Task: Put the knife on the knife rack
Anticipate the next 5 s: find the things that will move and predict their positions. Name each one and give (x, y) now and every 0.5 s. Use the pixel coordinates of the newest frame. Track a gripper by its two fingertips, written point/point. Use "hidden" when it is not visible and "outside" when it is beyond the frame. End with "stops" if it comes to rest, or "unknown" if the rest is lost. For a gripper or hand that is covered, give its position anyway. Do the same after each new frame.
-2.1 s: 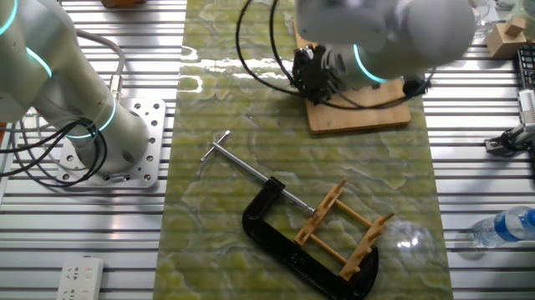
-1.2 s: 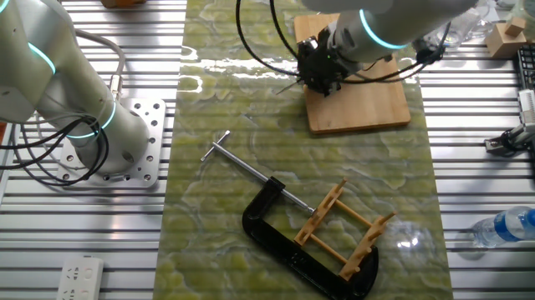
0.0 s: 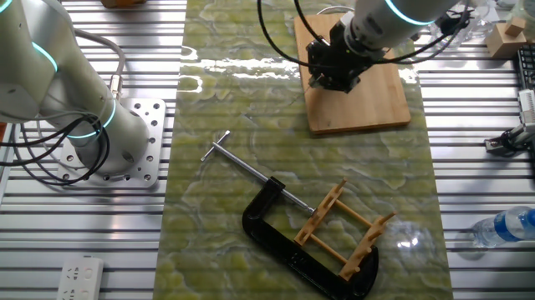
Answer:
steel cleaver: (323, 77) (327, 79) (330, 82) (333, 82) (336, 80) (336, 80) (333, 81) (333, 83) (332, 86) (330, 90) (331, 92)
gripper: (313, 84)/(313, 84) (319, 89)/(319, 89) (324, 89)/(324, 90) (328, 88)/(329, 88) (332, 87)/(333, 87) (332, 86)/(332, 87) (330, 88)/(330, 88) (329, 89)/(330, 90) (329, 93)/(329, 93) (328, 97)/(328, 97) (328, 101)/(328, 101)

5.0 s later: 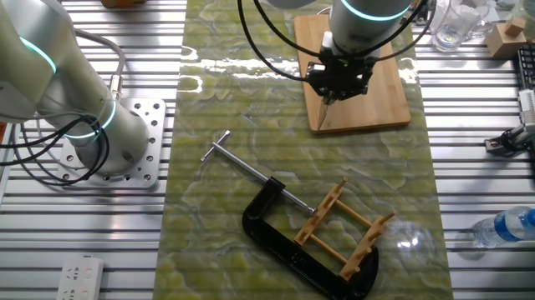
steel cleaver: (331, 92) (331, 94) (332, 95) (332, 96) (332, 96) (332, 96) (334, 98) (337, 102) stops
gripper: (328, 101)/(328, 101) (326, 104)/(326, 104) (326, 106)/(326, 106) (326, 107)/(327, 107) (326, 107)/(327, 107) (326, 107)/(327, 107) (326, 107)/(327, 107) (320, 104)/(326, 106) (323, 107)/(323, 107) (325, 115)/(325, 115) (328, 120)/(332, 122)

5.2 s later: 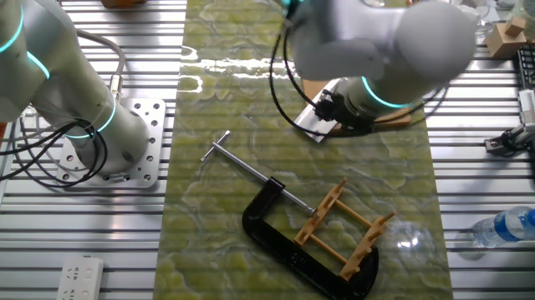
gripper: (324, 119)/(335, 125) (318, 127)/(331, 136) (313, 128)/(326, 137) (312, 129)/(324, 139) (309, 129)/(320, 139) (309, 129)/(319, 139) (310, 130)/(317, 138) (311, 131)/(315, 136) (314, 131)/(316, 134) (318, 129)/(320, 131) (328, 126)/(330, 128)

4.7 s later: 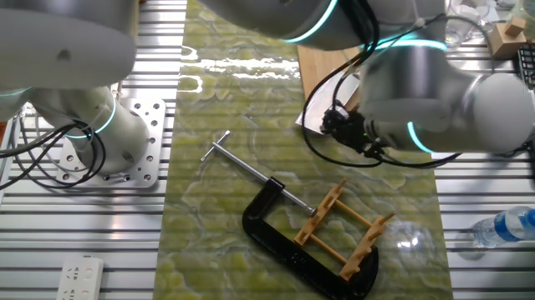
steel cleaver: (336, 93) (343, 91) (347, 91) (352, 95) (354, 99) (353, 102) (351, 106) (349, 110) stops
gripper: (322, 128)/(324, 131) (332, 125)/(334, 127) (339, 124)/(340, 126) (345, 129)/(347, 131) (349, 134)/(351, 135) (348, 138)/(350, 139) (345, 145)/(346, 146) (344, 148)/(346, 149) stops

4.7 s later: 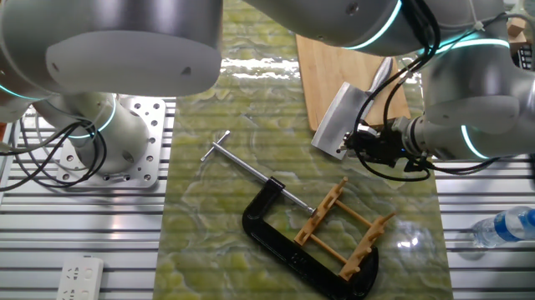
gripper: (343, 147)/(348, 151) (343, 147)/(348, 152) (351, 144)/(357, 149) (359, 140)/(365, 145) (361, 138)/(367, 143) (361, 136)/(368, 145) (359, 135)/(370, 147) (359, 135)/(370, 147) (368, 146)/(378, 157) (368, 142)/(377, 154) (365, 132)/(373, 144)

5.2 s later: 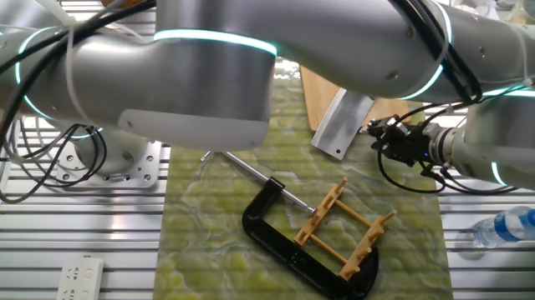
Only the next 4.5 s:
gripper: (363, 131)/(371, 142) (362, 128)/(369, 139) (356, 123)/(363, 135) (351, 123)/(358, 134) (350, 123)/(356, 135) (346, 124)/(352, 135) stops

